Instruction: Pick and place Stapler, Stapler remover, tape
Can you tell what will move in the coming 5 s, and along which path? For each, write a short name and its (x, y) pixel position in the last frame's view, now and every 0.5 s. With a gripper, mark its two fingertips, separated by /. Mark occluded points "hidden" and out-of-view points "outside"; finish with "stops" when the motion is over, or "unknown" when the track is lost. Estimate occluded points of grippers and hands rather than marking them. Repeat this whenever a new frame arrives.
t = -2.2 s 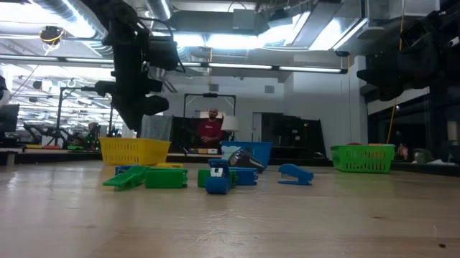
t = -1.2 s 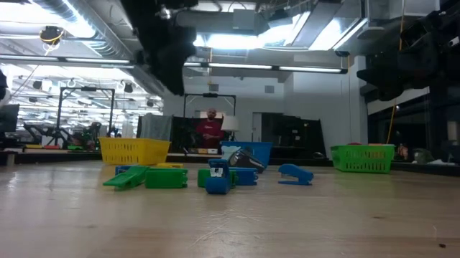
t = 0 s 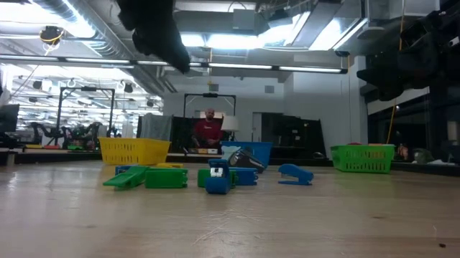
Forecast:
pale grey-blue staple remover: (231, 154) (231, 154) (231, 154) (233, 154) (237, 154) (233, 151) (211, 135) (188, 120) (150, 112) (140, 131) hidden
robot's left gripper: (189, 71)/(189, 65) (223, 130)/(227, 131) (216, 150)/(220, 150) (223, 154)/(225, 153) (229, 150)/(231, 149) (235, 146)/(235, 146) (226, 144)/(226, 144) (196, 111)/(196, 111) (153, 99)/(153, 99) (142, 124)/(142, 124) (141, 138)/(142, 138)

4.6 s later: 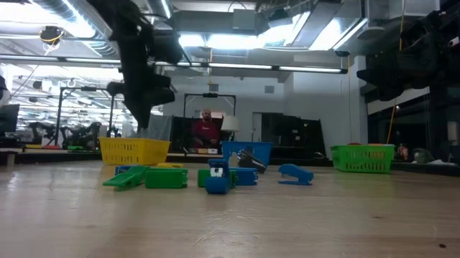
robot's left gripper: (145, 129)/(145, 129) (141, 136)/(142, 136) (149, 118)/(152, 119) (204, 63)/(206, 59) (230, 40)/(228, 34) (266, 82)/(267, 80) (261, 111)/(263, 112) (254, 120)/(255, 122) (251, 134)/(253, 136) (249, 153)/(251, 160) (247, 162)/(249, 170)

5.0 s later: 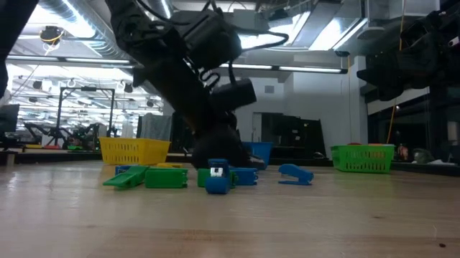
black staple remover: (249, 161) (247, 158) (245, 144) (214, 103) (187, 105) (162, 108) (146, 117) (142, 128) (141, 138) hidden hidden
robot's left gripper: (247, 162)/(249, 170) (247, 162)/(247, 164) (247, 141)/(248, 142) (214, 103)/(215, 104) (184, 97)/(185, 98) (163, 109)/(165, 109) (146, 117)/(147, 118) (142, 126)/(144, 127) (141, 138)/(142, 139) (147, 129)/(151, 132) (156, 96)/(160, 96)

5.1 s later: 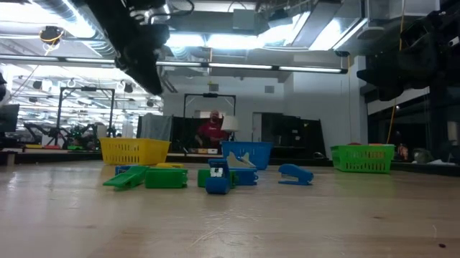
robot's left gripper: (158, 94)/(161, 94) (186, 72)/(188, 69) (211, 99)/(213, 97) (251, 127)/(255, 129) (267, 136)/(273, 139) (273, 134)/(280, 138) (271, 143)/(278, 148) (270, 142)/(279, 148) (247, 121)/(253, 124) (232, 147)/(232, 154) (234, 151)/(232, 155)

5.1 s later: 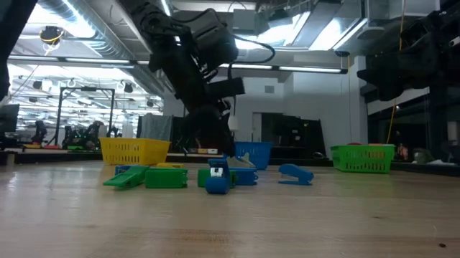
beige staple remover: (240, 161) (237, 161) (226, 145) (215, 130) (184, 112) (155, 100) (148, 101) (134, 117) (131, 133) hidden hidden
robot's left gripper: (234, 153)/(233, 156) (232, 160)/(231, 163) (236, 155)/(236, 155) (217, 124)/(217, 124) (179, 100)/(179, 100) (159, 94)/(159, 94) (151, 97)/(152, 97) (139, 113)/(139, 113) (135, 130)/(135, 130) (134, 127)/(136, 128) (167, 96)/(170, 96)

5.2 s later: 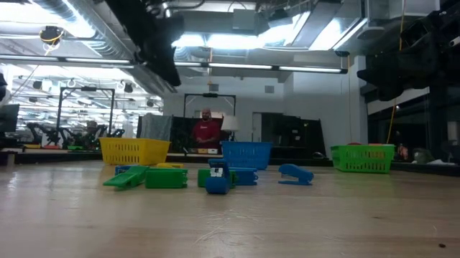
blue stapler: (127, 172) (127, 172) (127, 172) (127, 172) (127, 172) (123, 172) (149, 138) (217, 86) (235, 92) (239, 113) (242, 134)
robot's left gripper: (177, 86)/(180, 86) (178, 65)/(177, 62) (146, 78)/(135, 75) (135, 144)/(115, 149) (153, 159)/(117, 172) (134, 176)/(115, 181) (145, 149)/(138, 151) (226, 86)/(225, 88) (240, 83)/(242, 84) (244, 118)/(246, 119) (241, 142)/(243, 143)

